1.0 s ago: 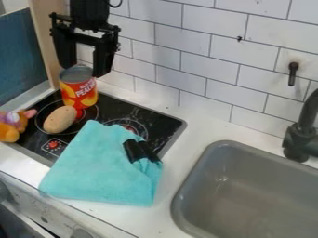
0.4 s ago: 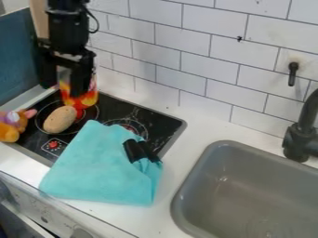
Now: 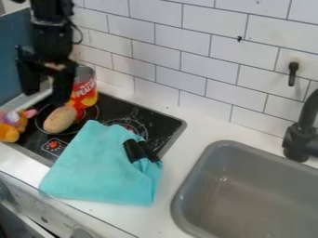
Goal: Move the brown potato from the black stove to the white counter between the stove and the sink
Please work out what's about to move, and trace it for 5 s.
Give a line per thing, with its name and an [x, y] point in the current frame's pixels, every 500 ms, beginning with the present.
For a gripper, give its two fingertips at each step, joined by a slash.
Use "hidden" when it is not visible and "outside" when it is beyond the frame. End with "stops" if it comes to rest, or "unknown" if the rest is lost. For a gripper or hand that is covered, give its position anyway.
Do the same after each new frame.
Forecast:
brown potato: [60, 119] [60, 119] [60, 119] [59, 119] [58, 118] [68, 91] [129, 77] [181, 113] [185, 128] [189, 133] [193, 137]
black robot gripper: [30, 94]/[60, 104] [26, 102]/[54, 111] [32, 113]/[59, 122] [39, 123]/[63, 130] [41, 130]/[60, 135] [54, 107]/[70, 110] [116, 94]/[131, 97] [166, 128]/[181, 133] [165, 137]/[182, 142] [158, 123]/[180, 130] [150, 110]/[179, 117]

